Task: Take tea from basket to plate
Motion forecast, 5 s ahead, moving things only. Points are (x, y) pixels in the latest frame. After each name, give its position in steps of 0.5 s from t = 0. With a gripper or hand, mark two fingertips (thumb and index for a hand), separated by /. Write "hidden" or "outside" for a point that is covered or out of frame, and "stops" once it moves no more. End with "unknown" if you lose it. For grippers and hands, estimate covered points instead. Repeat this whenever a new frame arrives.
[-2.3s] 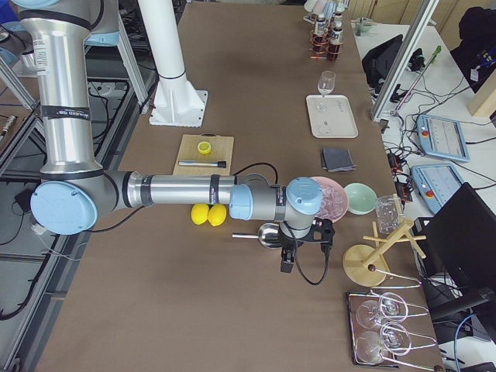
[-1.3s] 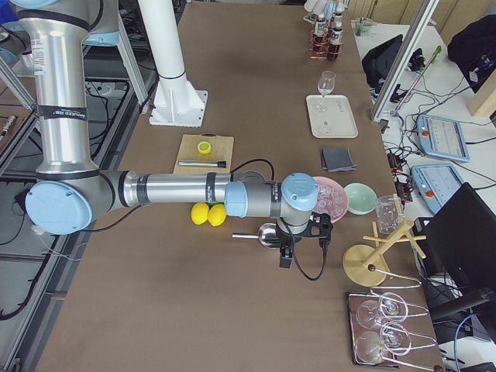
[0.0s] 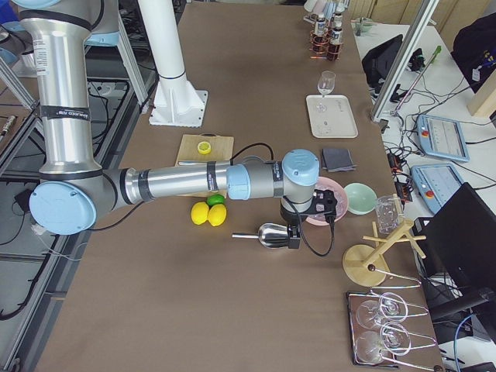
tea bottle with white cap: (335, 41) (335, 41) (335, 41) (335, 41) (335, 41) (335, 41) (335, 41) (335, 41) (335, 41) (330, 37) (324, 31)
copper wire basket: (325, 40) (325, 40) (325, 40) (325, 40) (325, 40) (325, 40) (325, 40) (325, 40) (325, 40) (321, 35) (314, 30)
tea bottle with white cap: (319, 35) (319, 35) (319, 35) (319, 35) (319, 35) (319, 35) (319, 35) (319, 35) (319, 35) (314, 30) (306, 24)
tea bottle with white cap: (336, 30) (336, 30) (336, 30) (336, 30) (336, 30) (336, 30) (336, 30) (336, 30) (336, 30) (330, 26) (323, 20)
robot's right gripper: (291, 220)/(292, 246) (297, 202)/(301, 228) (301, 178)/(309, 201) (301, 181)/(311, 203) (294, 191)/(303, 212) (299, 184)/(309, 205) (306, 161)/(319, 180) (301, 158)/(313, 176) (300, 139)/(316, 155) (297, 131)/(315, 145) (295, 132)/(313, 147)

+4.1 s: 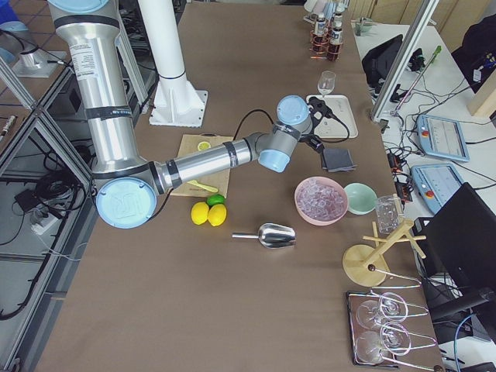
tea bottle with white cap: (335, 41) (328, 35) (322, 29) (309, 28) (284, 40) (263, 63) (245, 82) (244, 83) (243, 83) (246, 87) (251, 93)
copper wire basket: (325, 40) (319, 34) (312, 28) (298, 27) (271, 37) (251, 58) (233, 75) (233, 76) (232, 76) (235, 80) (240, 86)
tea bottle with white cap: (319, 35) (312, 28) (304, 22) (289, 20) (263, 31) (243, 53) (225, 72) (225, 71) (225, 70) (228, 75) (233, 82)
tea bottle with white cap: (336, 30) (328, 24) (321, 18) (306, 16) (279, 26) (260, 47) (244, 65) (245, 65) (246, 64) (249, 69) (254, 75)
robot's left gripper: outside outside outside outside outside (250, 17)/(254, 18) (232, 31)/(237, 32) (229, 31)/(234, 32) (234, 30)/(239, 31) (247, 42)/(252, 42) (252, 52)/(257, 53)
robot's right gripper: (299, 134)/(316, 150) (297, 131)/(314, 145) (295, 132)/(313, 147) (289, 126)/(308, 138) (289, 123)/(308, 134) (290, 122)/(310, 133) (289, 121)/(309, 131) (288, 122)/(308, 132) (287, 117)/(307, 127) stops

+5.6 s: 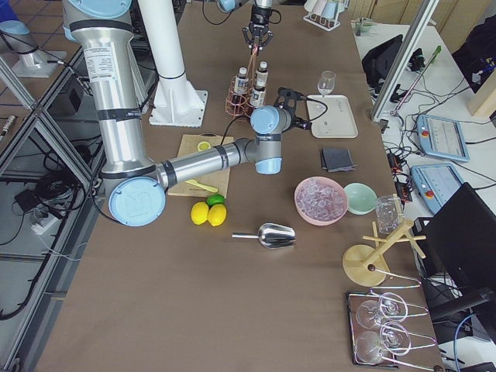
robot's right gripper: (286, 115)/(306, 122) (280, 98)/(300, 103) (270, 81)/(290, 86) (260, 74)/(280, 79) (249, 72)/(268, 78) (247, 76)/(265, 82) (248, 79)/(265, 85) (249, 81)/(265, 87) (254, 84)/(261, 87) (254, 86)/(260, 88) (257, 80)/(263, 83)

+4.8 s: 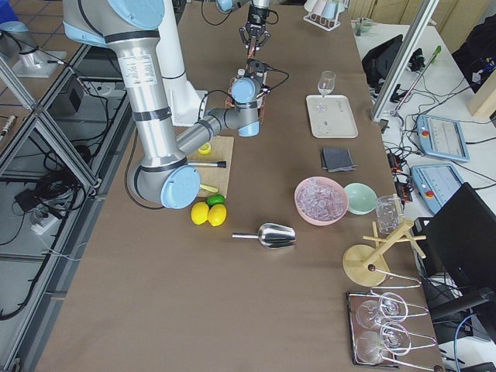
tea bottle with white cap: (255, 102) (259, 96) (264, 89) (266, 85) (269, 80) (279, 76) (302, 84) (325, 93) (338, 98) (347, 101) (343, 103)
copper wire basket: (247, 95) (250, 94) (253, 92) (252, 93) (251, 94) (251, 92) (255, 84) (260, 77) (267, 61) (275, 42) (284, 29)
tea bottle with white cap: (239, 91) hidden hidden hidden hidden hidden hidden (254, 73) (261, 56) (268, 35) (277, 26)
tea bottle with white cap: hidden hidden hidden hidden hidden hidden hidden (274, 70) (280, 53) (286, 33) (295, 22)
robot's left gripper: (250, 55)/(254, 56) (251, 52)/(256, 53) (252, 49)/(257, 50) (252, 49)/(257, 50) (251, 51)/(256, 52) (250, 52)/(255, 52) (250, 52)/(255, 52) (259, 42)/(264, 43) (278, 8)/(283, 8) outside outside
robot's right gripper: (256, 82)/(263, 85) (258, 77)/(265, 80) (263, 72)/(270, 74) (265, 69)/(272, 72) (268, 63)/(275, 66) (277, 51)/(284, 54) (297, 58)/(304, 61) (323, 70)/(329, 73) (344, 75)/(350, 78) (352, 81)/(358, 85) (347, 83)/(352, 86)

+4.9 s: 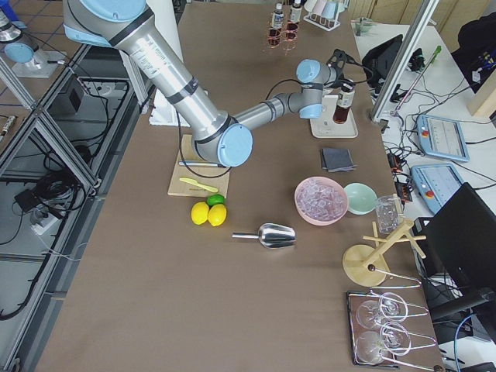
tea bottle with white cap: (343, 102) (339, 105) (335, 108) stops
copper wire basket: (283, 29) (291, 30) (299, 32) (306, 33) (313, 33) (313, 34) (312, 36) stops
tea bottle with white cap: (276, 26) (284, 26) (293, 27) (300, 28) (307, 29) (308, 30) stops
tea bottle with white cap: (294, 22) (301, 24) (309, 27) (316, 29) (322, 29) stops
robot's right gripper: (347, 82)/(353, 86) (344, 87)/(349, 91) (339, 89)/(344, 92) (337, 90)/(341, 93) (337, 90)/(342, 94) (334, 89)/(344, 97) (331, 91)/(344, 101) (322, 101)/(335, 111) (315, 124)/(329, 137) (320, 152)/(335, 168) (317, 188)/(323, 213)

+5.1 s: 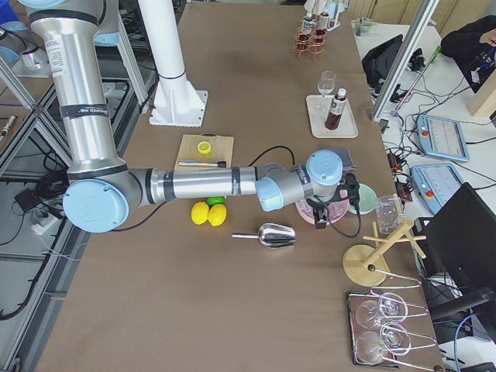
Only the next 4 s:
human hand: (494, 39)/(493, 44) (483, 51)/(482, 57) (472, 64)/(470, 69) (465, 72)/(462, 77) stops
robot's right gripper: (314, 195)/(319, 220) (293, 233)/(285, 259) (283, 239)/(271, 263) (280, 253)/(268, 277) (277, 254)/(266, 279) (275, 253)/(269, 280) (276, 251)/(274, 278) (280, 251)/(280, 278) (279, 237)/(277, 263)

